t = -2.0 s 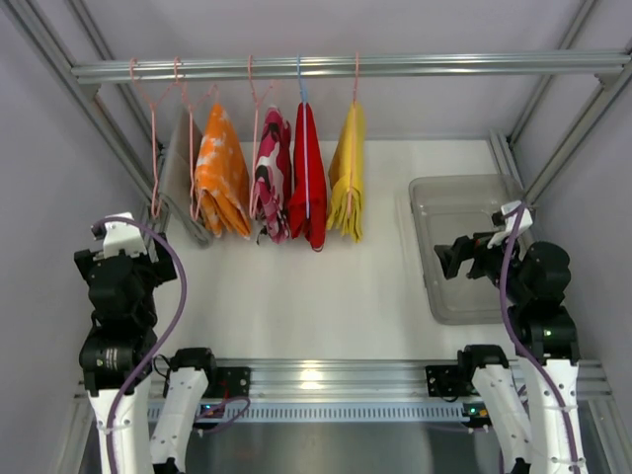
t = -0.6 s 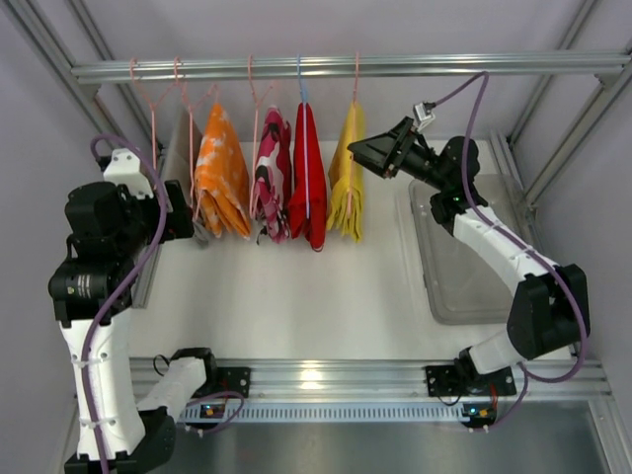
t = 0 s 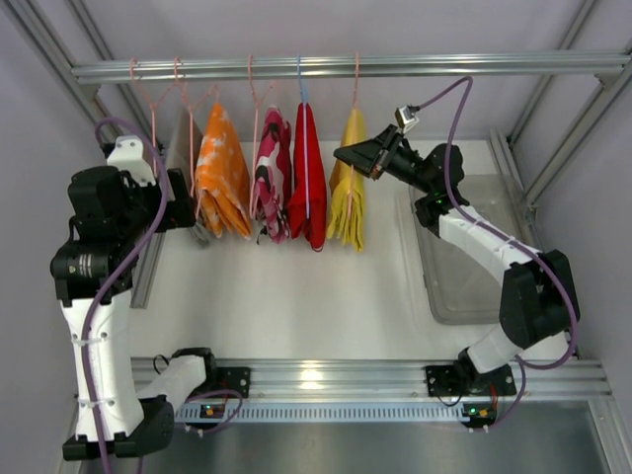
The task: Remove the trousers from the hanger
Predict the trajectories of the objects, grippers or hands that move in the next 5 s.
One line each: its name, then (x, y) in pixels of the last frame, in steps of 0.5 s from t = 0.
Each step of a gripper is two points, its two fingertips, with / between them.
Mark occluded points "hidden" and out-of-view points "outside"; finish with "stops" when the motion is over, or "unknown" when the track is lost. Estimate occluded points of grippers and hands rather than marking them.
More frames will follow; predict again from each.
yellow trousers: (348, 183) (348, 183) (349, 179) (360, 183) (368, 187) (363, 194) (366, 196) (364, 200) (364, 208) (364, 197) (372, 188)
pink wire hanger: (353, 142) (354, 138) (355, 132) (368, 143) (378, 153) (380, 160) (380, 166) (380, 169) (380, 167) (383, 147) (390, 130)
robot's left gripper: (150, 206)/(193, 202) (172, 186)/(212, 185) (184, 178)/(221, 179) (222, 151)/(246, 159) (333, 140)/(340, 144) (391, 149)/(395, 151) (399, 144)/(400, 143) (400, 143)/(400, 143) (400, 151)/(400, 151) (404, 121)/(404, 121) (410, 102)/(410, 102)
robot's right gripper: (334, 151)/(334, 153) (333, 152)/(333, 153) (337, 145)/(337, 145) (352, 155)/(351, 156) (358, 174)/(358, 175) (361, 180)/(361, 180) (360, 184)/(360, 185) (361, 184)/(361, 184) (419, 199)/(443, 178) (404, 248)/(433, 225) (392, 265)/(417, 240)

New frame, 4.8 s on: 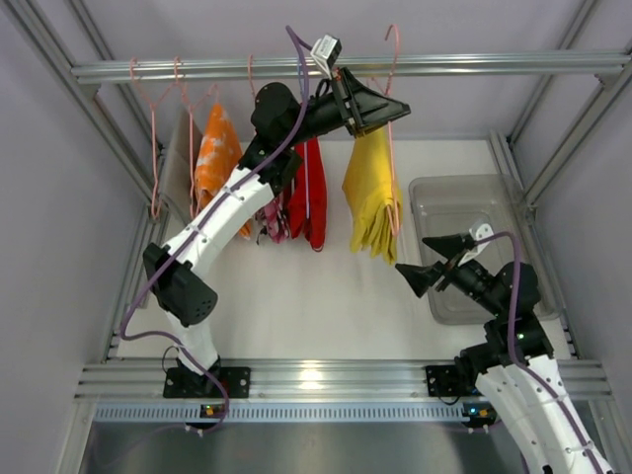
yellow trousers: (372, 187) (372, 190) (372, 187) (375, 187) (375, 186) (377, 193) (388, 205) (408, 209) (456, 208) (534, 204) (524, 251)
pink wire hanger: (389, 131) (392, 126) (392, 126) (392, 126) (392, 126) (395, 136) (400, 157) (399, 180) (391, 199) (383, 209) (375, 202)
robot's left gripper: (408, 106)/(408, 106) (410, 100)/(410, 100) (410, 100)/(410, 100) (410, 99)/(410, 99) (410, 99)/(410, 99) (411, 111)/(411, 111) (426, 135)/(426, 135) (410, 168)/(410, 168) (400, 204)/(400, 204) (396, 205)/(396, 205) (386, 195)/(386, 195)
robot's right gripper: (397, 263)/(422, 239) (374, 271)/(398, 241) (377, 247)/(402, 226) (381, 251)/(406, 229) (381, 253)/(405, 232) (385, 214)/(412, 198) (396, 194)/(407, 188) (424, 189)/(428, 187) (468, 147)/(473, 145) (576, 160)/(582, 161) (546, 227)/(552, 228)

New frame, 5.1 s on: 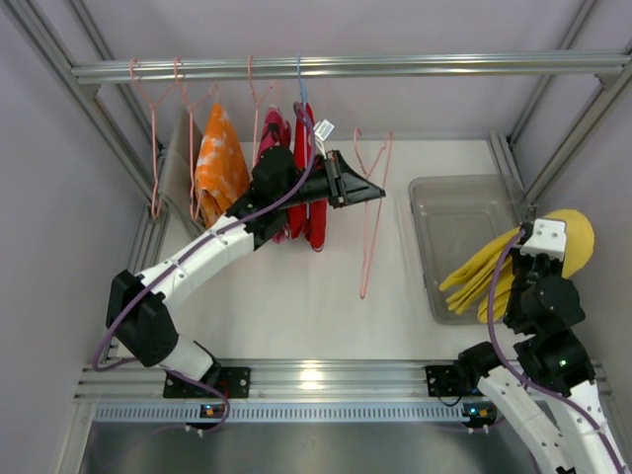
yellow trousers: (519, 265) (499, 265) (481, 259) (475, 259) stops
pink wire hanger: (373, 199) (370, 197) (369, 194) (376, 199) (394, 205) (404, 217) (410, 224) (417, 215) (428, 187) (420, 133) (394, 128)
robot's left gripper: (385, 193)/(385, 193) (381, 189)/(381, 189) (381, 186)/(381, 186) (388, 195)/(388, 195) (413, 197)/(413, 197) (420, 205)/(420, 205) (424, 206)/(430, 207) (364, 191)/(391, 197) (320, 159)/(349, 179) (271, 134)/(305, 140) (251, 139)/(286, 140)
robot's right gripper: (545, 234)/(550, 235) (498, 234)/(502, 234) (469, 208)/(503, 204) (461, 210)/(507, 198) (419, 238)/(428, 229) (404, 236)/(412, 231) (403, 238)/(404, 237) (421, 231)/(422, 231) (433, 199)/(434, 199) (425, 144)/(426, 144) (396, 141)/(397, 141)

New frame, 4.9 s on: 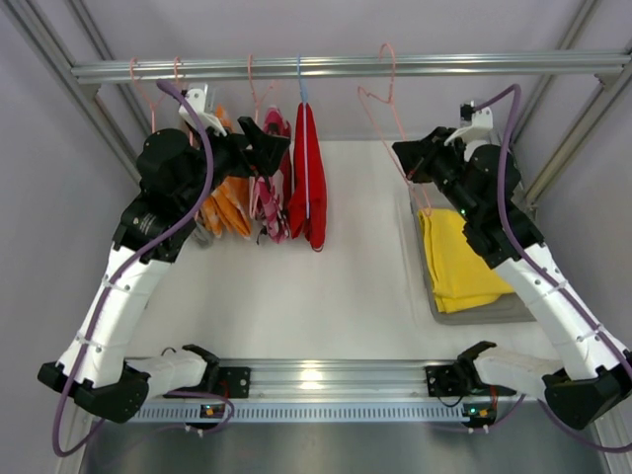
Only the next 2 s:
pink wire hanger: (394, 129) (394, 119) (377, 132) (368, 132) (363, 133)
robot's left gripper: (252, 138)/(287, 139) (248, 146)/(283, 145) (250, 159)/(283, 159) (219, 166)/(257, 174) (138, 201)/(186, 202)
robot's right gripper: (395, 143)/(396, 143) (390, 128)/(392, 128) (360, 153)/(386, 153) (425, 177)/(467, 166) (466, 210)/(514, 205)

